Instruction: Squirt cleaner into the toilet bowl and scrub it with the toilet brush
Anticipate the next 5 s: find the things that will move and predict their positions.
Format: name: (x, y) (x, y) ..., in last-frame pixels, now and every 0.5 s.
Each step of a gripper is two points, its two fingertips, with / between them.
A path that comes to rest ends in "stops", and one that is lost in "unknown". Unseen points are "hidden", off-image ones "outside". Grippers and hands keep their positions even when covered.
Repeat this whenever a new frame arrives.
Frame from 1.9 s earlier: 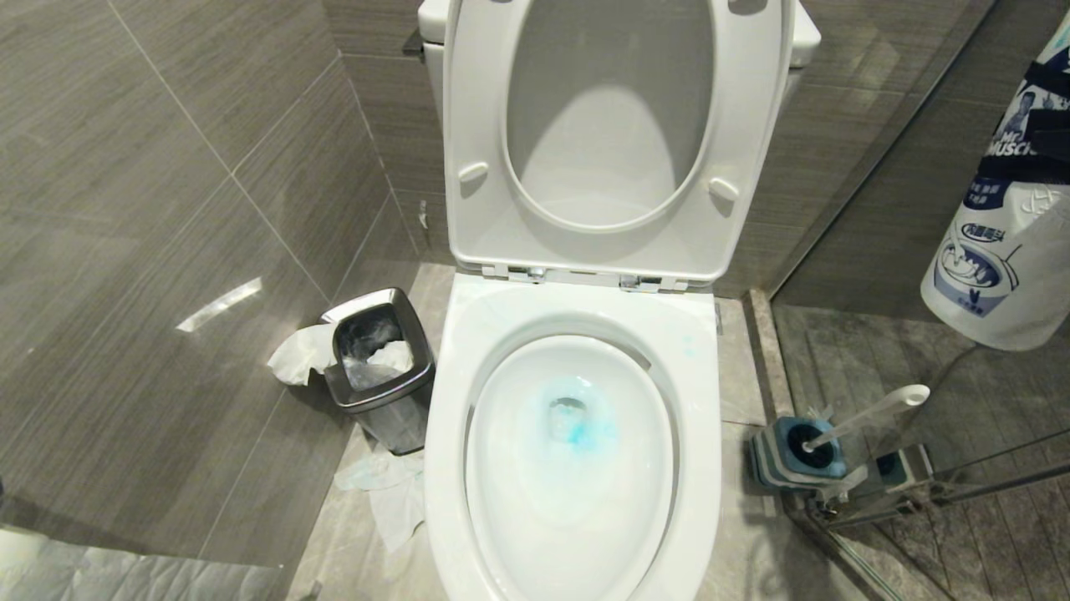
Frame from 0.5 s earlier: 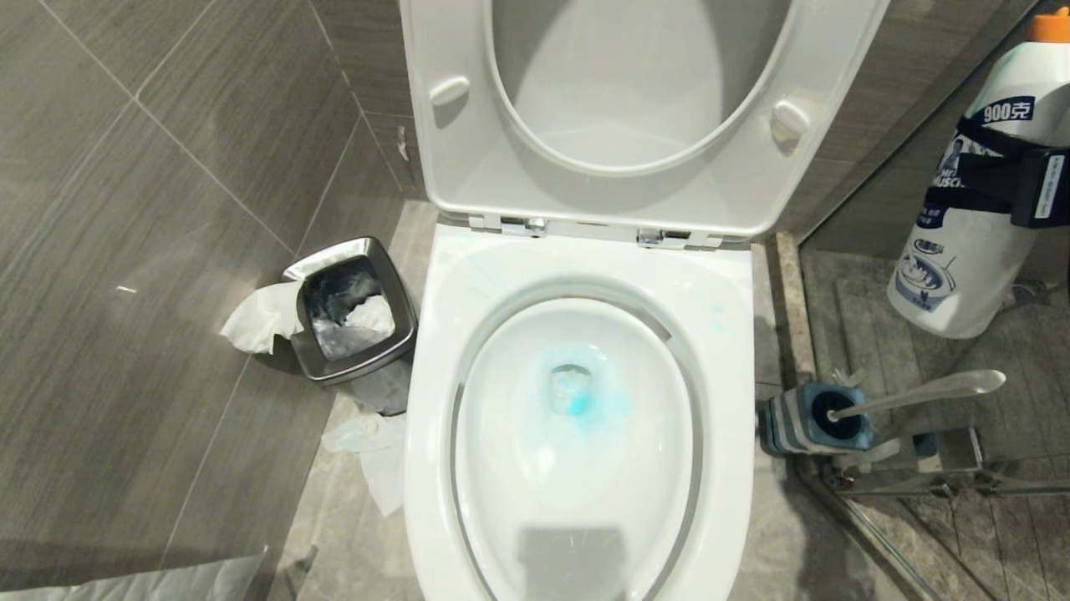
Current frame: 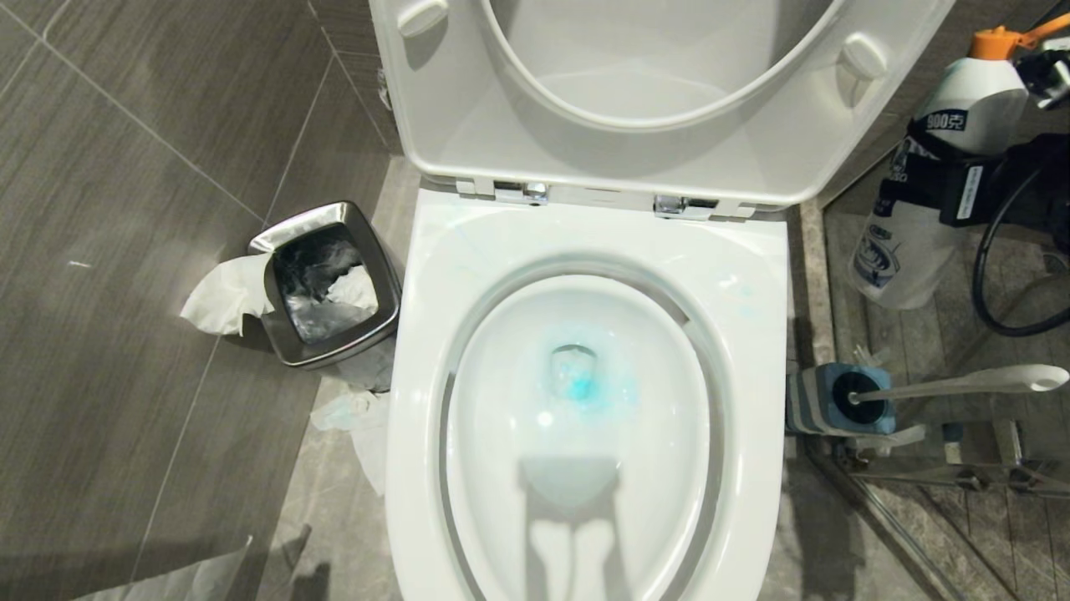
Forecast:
white toilet cleaner bottle with orange cap: (936, 174) (894, 192) hidden hidden hidden hidden (792, 246) (789, 254) hidden hidden hidden
toilet brush with white handle and dark bristles: (946, 387) (965, 380) (966, 379) (966, 379) (966, 379) (966, 379) (966, 379) hidden hidden hidden hidden
robot's right gripper: (921, 172)/(972, 165) (868, 188)/(913, 183) (807, 190)/(848, 184) (783, 194)/(821, 190) (766, 197)/(803, 196) (762, 209)/(798, 208) (757, 214)/(792, 212) (745, 231)/(779, 229) (729, 239)/(761, 237) (725, 246)/(756, 244) (724, 250)/(754, 248)

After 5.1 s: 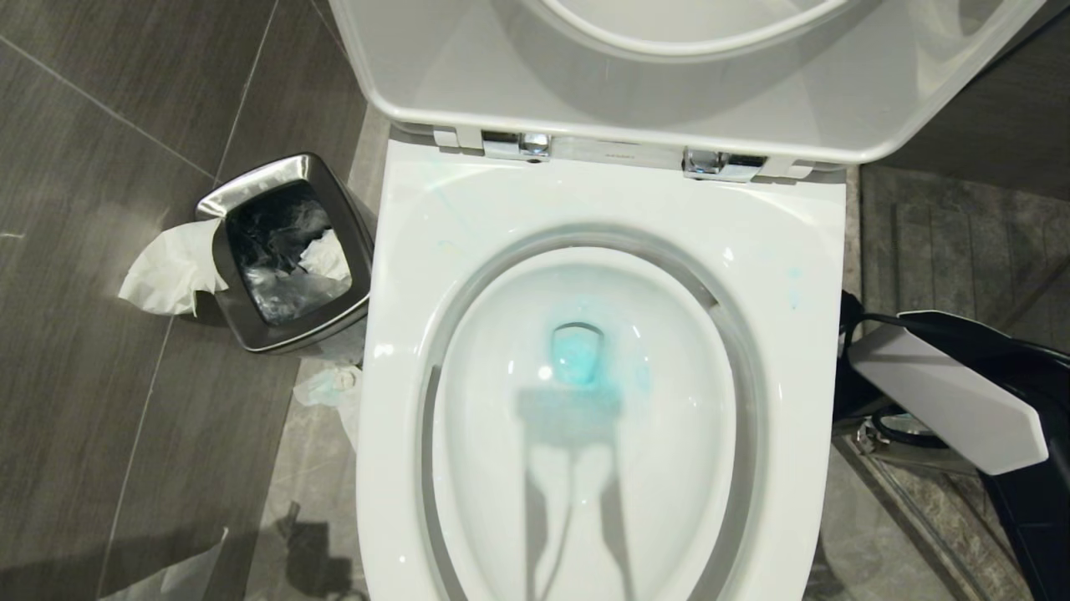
robot's right gripper: (723, 250)/(754, 248) (718, 248)/(762, 245) (717, 245)/(775, 241) (744, 240)/(804, 235) (822, 202)/(825, 202) (891, 186)/(893, 186) (992, 271)/(995, 271) (1036, 345)/(1039, 344) (1059, 453)/(1061, 452) outside outside

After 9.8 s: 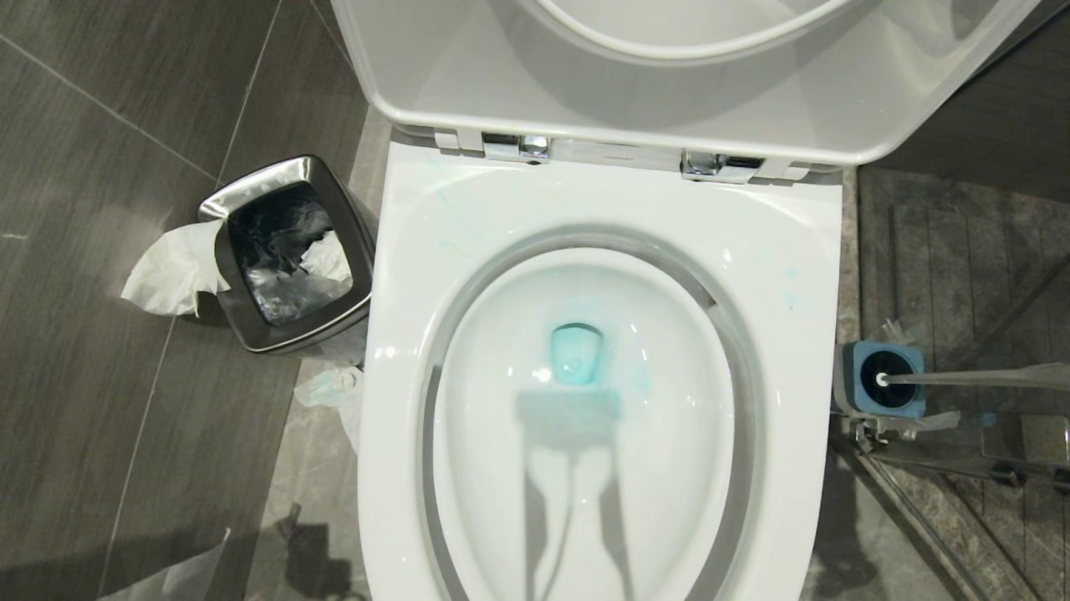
robot's right gripper: outside outside outside outside outside outside outside outside (1036, 516)/outside (1002, 467)/outside (957, 436)/(1068, 460)

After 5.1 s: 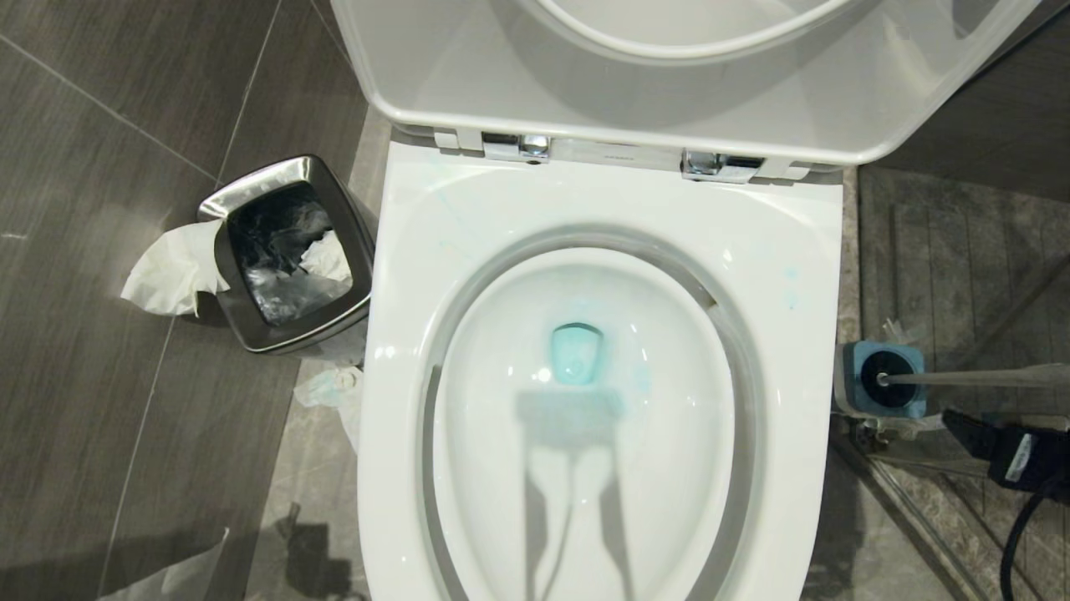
robot's right gripper: (951, 421)/(1058, 443) (940, 398)/(1044, 404) (936, 379)/(1040, 384) (933, 367)/(1035, 374) (935, 361)/(1037, 370) (928, 329)/(1026, 335) (939, 319)/(1018, 323) (973, 365)/(978, 365) (983, 376)/(985, 376) (975, 430)/(977, 430) (953, 432)/(1011, 431)

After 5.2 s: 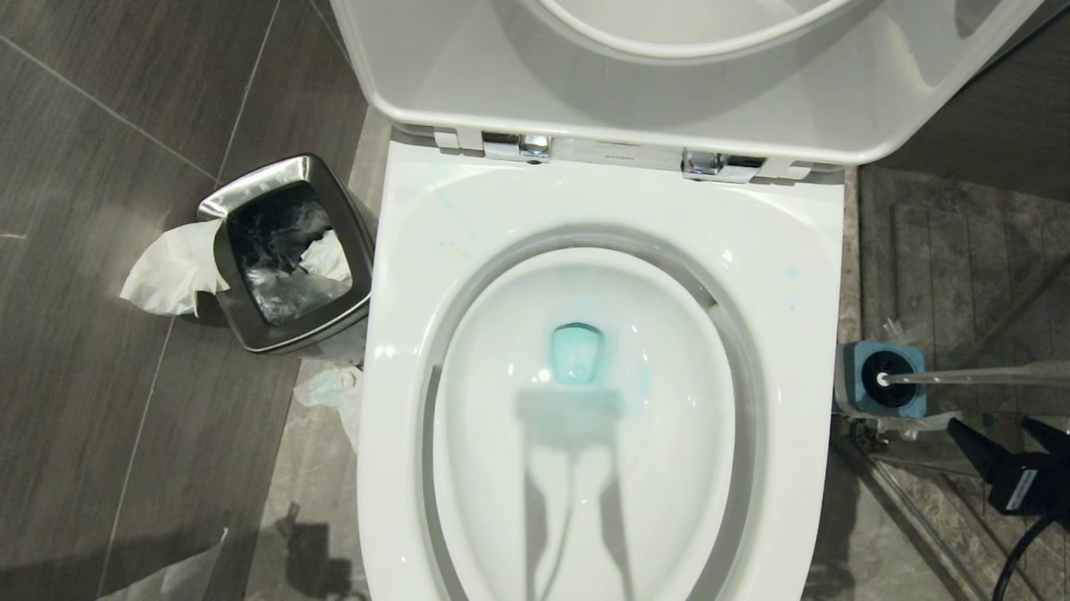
toilet brush with white handle and dark bristles: (966, 377) (966, 377) (966, 375) (966, 370) (968, 364) (971, 363) (975, 364) (980, 363) (985, 362) (990, 350) (995, 332)
robot's right gripper: (955, 432)/(1029, 433) (988, 400)/outside (959, 373)/(1052, 375) (960, 353)/(1056, 354) (989, 354)/(1031, 354) (1005, 345)/(1021, 345) (1021, 344)/(1037, 344) (1044, 335)/(1062, 334) (1054, 340)/outside outside outside

